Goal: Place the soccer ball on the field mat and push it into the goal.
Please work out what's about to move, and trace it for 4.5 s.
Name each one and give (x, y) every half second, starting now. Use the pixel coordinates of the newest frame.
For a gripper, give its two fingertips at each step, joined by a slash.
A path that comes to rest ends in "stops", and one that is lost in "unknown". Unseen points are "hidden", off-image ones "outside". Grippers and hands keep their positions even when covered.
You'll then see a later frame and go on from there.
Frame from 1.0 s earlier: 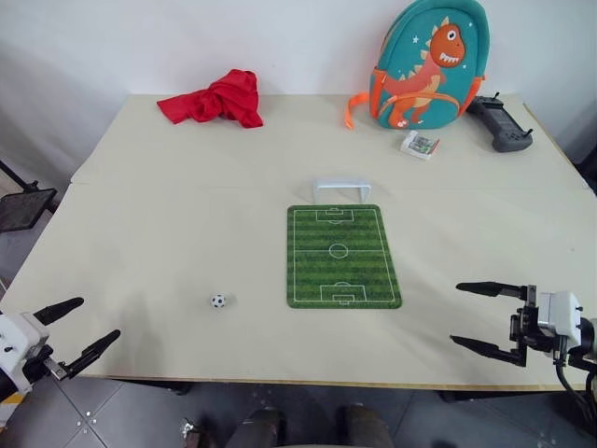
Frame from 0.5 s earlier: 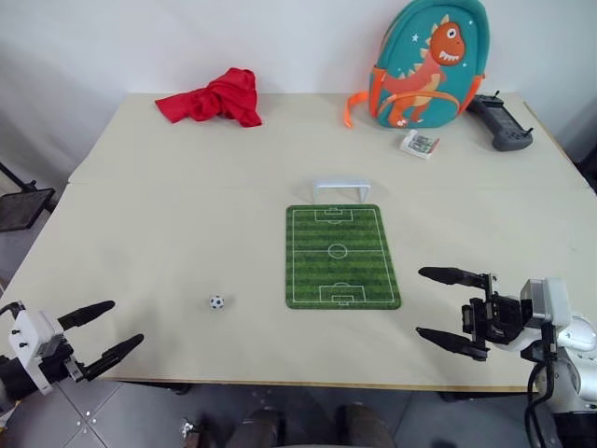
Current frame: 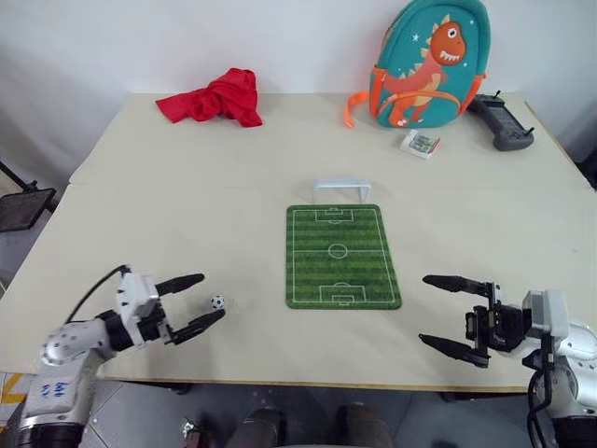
small black-and-white soccer ball: (218, 301) (219, 301) (241, 291) (320, 280) (337, 291) (344, 291) (346, 288) (347, 289) (349, 289) hidden
left gripper: (204, 276)/(225, 312) (226, 281)/(239, 302) (253, 280)/(259, 294) (332, 273)/(337, 288) (350, 283)/(354, 299) (355, 279)/(361, 306) (343, 276)/(350, 303) (341, 289)/(343, 305) (361, 284)/(363, 291) (362, 263)/(365, 269)
right gripper: (423, 279)/(419, 335) (420, 288)/(415, 344) (429, 282)/(423, 336) (464, 269)/(453, 320) (447, 268)/(435, 322) (432, 259)/(419, 314) (429, 251)/(415, 304) (458, 265)/(442, 315) (492, 289)/(472, 334) (491, 294)/(469, 337)

